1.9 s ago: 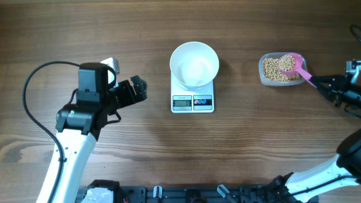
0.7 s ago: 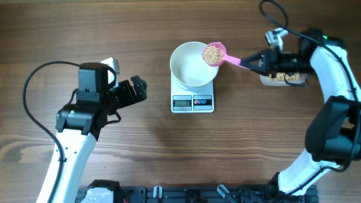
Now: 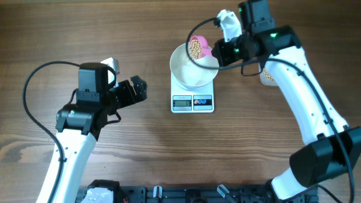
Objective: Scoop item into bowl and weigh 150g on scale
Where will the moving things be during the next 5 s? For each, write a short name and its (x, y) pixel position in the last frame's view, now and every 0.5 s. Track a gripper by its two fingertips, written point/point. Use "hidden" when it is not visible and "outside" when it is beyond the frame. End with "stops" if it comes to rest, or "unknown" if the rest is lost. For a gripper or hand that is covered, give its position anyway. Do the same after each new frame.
pink plastic scoop: (202, 49) (204, 48) (194, 50) (211, 44) (248, 23) (272, 15) (273, 21) (273, 25) (273, 25) (275, 27) (292, 44)
robot's left gripper: (120, 92)/(145, 84) (120, 92)/(145, 84) (120, 92)/(145, 84) (120, 93)/(145, 84) (136, 94)/(160, 96) (148, 104)/(178, 109) (147, 101)/(175, 110) (144, 100)/(171, 111) (147, 97)/(175, 106) stops
robot's right gripper: (214, 52)/(214, 52) (213, 54)/(213, 54) (203, 55)/(203, 55) (213, 53)/(213, 53) (269, 35)/(270, 35) (291, 27)/(291, 27) (292, 33)/(292, 33) (291, 36)/(291, 36) (291, 37)/(291, 37) (292, 37)/(292, 37) (318, 56)/(319, 56)

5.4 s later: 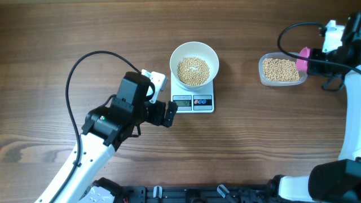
pink plastic scoop: (307, 60) (303, 58) (300, 64) (293, 67) (283, 70) (284, 70) (286, 70) (287, 70) (289, 69) (291, 70) (271, 67)
robot's right gripper: (314, 64)/(314, 64) (303, 69)/(303, 69) (304, 68)/(304, 68) (294, 73)/(294, 73) (281, 76)/(281, 76) (287, 75)/(287, 75) (294, 76)/(294, 76) (292, 78)/(292, 78) (303, 79)/(303, 79) (308, 81)/(308, 81) (297, 79)/(297, 79)

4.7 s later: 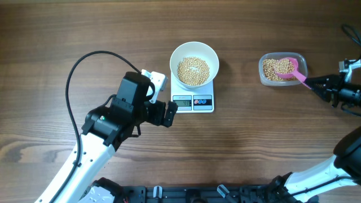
pink plastic scoop: (292, 70) (257, 65) (228, 60) (223, 56) (217, 53) (210, 52) (201, 55) (225, 52) (273, 54) (293, 61) (294, 64)
robot's right gripper: (306, 81)/(306, 81) (283, 74)/(283, 74) (239, 67)/(239, 67) (220, 55)/(220, 55) (216, 54)/(217, 54) (219, 55)/(219, 55) (208, 57)/(208, 57) (227, 52)/(227, 52) (290, 55)/(290, 55) (306, 62)/(306, 62) (302, 67)/(302, 67)

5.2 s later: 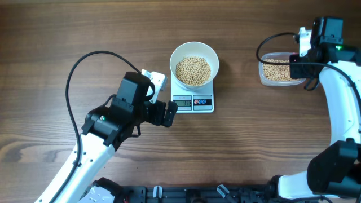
pink plastic scoop: (295, 64) (289, 66) (283, 69) (280, 70) (280, 72) (283, 71) (291, 70) (300, 66) (267, 58) (210, 59) (207, 52)
robot's right gripper: (301, 69)/(301, 69) (292, 78)/(292, 78) (281, 77)/(281, 77) (280, 78)/(280, 78) (284, 79)/(284, 79) (290, 78)/(290, 78) (302, 80)/(302, 80) (313, 78)/(313, 78) (281, 71)/(281, 71) (225, 63)/(225, 63) (219, 55)/(220, 55)

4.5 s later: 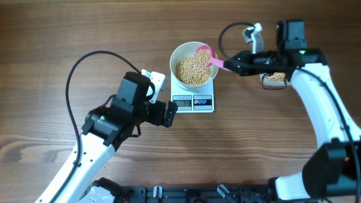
pink plastic scoop: (210, 59) (207, 52) (202, 47) (200, 47) (202, 46) (243, 48) (289, 52) (300, 64) (295, 67) (292, 68) (284, 70)
robot's right gripper: (225, 63)/(225, 63) (219, 55)/(220, 55) (214, 55)/(214, 55) (208, 58)/(208, 58) (214, 55)/(214, 55) (242, 45)/(243, 45) (298, 61)/(298, 61) (310, 70)/(311, 70) (304, 74)/(304, 74) (293, 80)/(293, 80) (280, 80)/(280, 80)

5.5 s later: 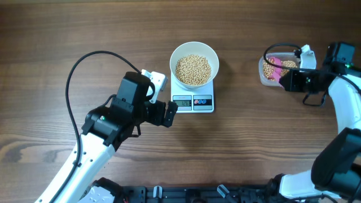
pink plastic scoop: (277, 71) (283, 71) (292, 70) (287, 64) (259, 53) (216, 59) (203, 58) (203, 50) (197, 50) (224, 36) (240, 28)
robot's right gripper: (281, 81)/(281, 81) (288, 83)/(288, 83) (305, 81)/(305, 81) (308, 79)/(308, 79) (269, 66)/(269, 67) (229, 67)/(229, 67) (209, 68)/(209, 68) (211, 61)/(211, 61) (207, 62)/(207, 62) (205, 63)/(205, 63) (282, 50)/(283, 50)

